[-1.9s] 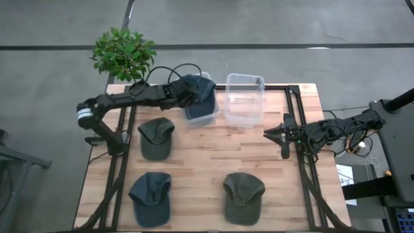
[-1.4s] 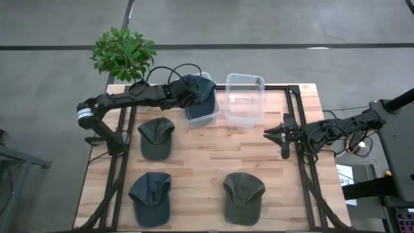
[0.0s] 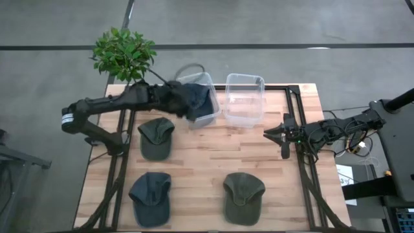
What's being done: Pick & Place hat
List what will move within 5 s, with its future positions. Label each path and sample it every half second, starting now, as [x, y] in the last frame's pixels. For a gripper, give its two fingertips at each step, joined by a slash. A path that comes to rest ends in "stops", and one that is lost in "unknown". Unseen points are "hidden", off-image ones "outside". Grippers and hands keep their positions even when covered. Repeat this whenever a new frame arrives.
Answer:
blue baseball cap: [151, 199] [151, 199] [151, 199] [151, 199] [151, 199] [151, 199] [151, 199] [156, 198] [167, 192] [170, 172] [172, 149]
robot's left gripper: [197, 114]/[201, 116] [162, 151]/[167, 152] [147, 176]/[154, 176] [136, 201]/[143, 201] [125, 204]/[132, 205] [130, 207]/[136, 208] [132, 209]/[138, 210] [139, 205]/[139, 205] [152, 199]/[152, 199] [172, 187]/[172, 187] [171, 162]/[171, 162]

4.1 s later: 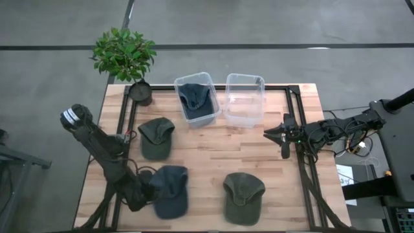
blue baseball cap: [169, 191] [171, 168] [172, 144] [163, 147] [136, 175] [173, 135] [201, 114] [204, 97] [200, 91] [199, 96] [197, 99]
robot's left gripper: [154, 200]/[154, 200] [174, 182]/[174, 182] [170, 159]/[170, 159] [164, 155]/[164, 155] [147, 172]/[147, 172] [176, 141]/[176, 141] [196, 128]/[196, 128] [194, 106]/[194, 106] [183, 97]/[183, 97] [184, 107]/[184, 107] [185, 107]/[187, 107]

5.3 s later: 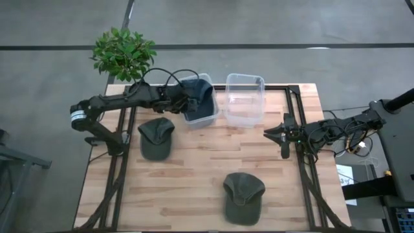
robot's left gripper: [185, 108]/[187, 108] [182, 105]/[183, 105] [184, 125]/[185, 126] [178, 153]/[179, 154] [150, 154]/[152, 155] [140, 149]/[142, 150] [138, 148]/[140, 149] [140, 149]/[142, 150] [141, 150]/[143, 150] [143, 146]/[145, 146] [142, 145]/[149, 146]

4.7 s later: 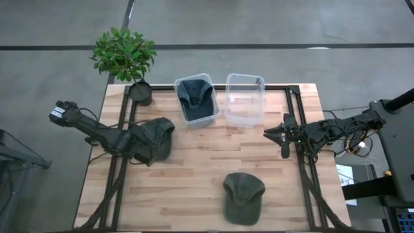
dark green baseball cap: [156, 138] [156, 138] [156, 138] [156, 138] [156, 138] [158, 139] [163, 140] [164, 141] [164, 143] stops
robot's left gripper: [144, 146]/[146, 146] [140, 145]/[149, 146] [138, 145]/[147, 144] [143, 143]/[152, 142] [139, 141]/[148, 139] [143, 144]/[151, 143] [150, 146]/[158, 145] [150, 146]/[159, 145] [152, 146]/[156, 146] [155, 146]/[155, 146] [150, 144]/[150, 144]

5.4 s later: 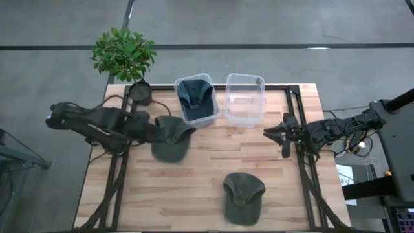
dark green baseball cap: [172, 138] [191, 137] [201, 132] [212, 106] [228, 95] [226, 89] [226, 88] [225, 85] [253, 112] [281, 139] [301, 153]
robot's left gripper: [156, 137]/[156, 137] [174, 132]/[174, 132] [178, 139]/[178, 139] [192, 114]/[193, 114] [204, 105]/[204, 105] [201, 99]/[201, 99] [201, 98]/[201, 99] [201, 100]/[203, 101] [198, 104]/[200, 107] [189, 110]/[192, 112] [189, 114]/[191, 117]
robot's right gripper: [263, 134]/[263, 132] [263, 132]/[263, 129] [263, 131]/[263, 129] [261, 133]/[261, 129] [252, 123]/[254, 115] [241, 115]/[245, 107] [232, 106]/[237, 100] [237, 100]/[238, 100] [254, 94]/[254, 94] [274, 128]/[273, 128] [315, 152]/[315, 152]

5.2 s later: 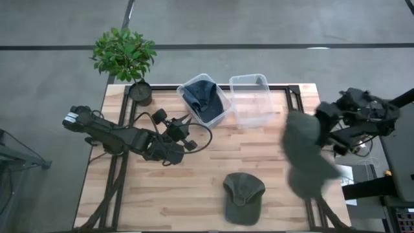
dark green baseball cap: [307, 156] [253, 102] [253, 87] [248, 90] [247, 99] [246, 103] stops
robot's left gripper: [189, 115]/[191, 117] [179, 118]/[181, 120] [179, 123]/[180, 126] [174, 123]/[175, 126] stops
robot's right gripper: [301, 147]/[301, 146] [265, 113]/[265, 113] [267, 97]/[267, 97] [261, 97]/[261, 97] [258, 102]/[260, 101] [261, 108]/[264, 107] [256, 114]/[258, 112] [263, 156]/[263, 156] [277, 188]/[277, 188] [278, 198]/[279, 198] [270, 202]/[277, 199]

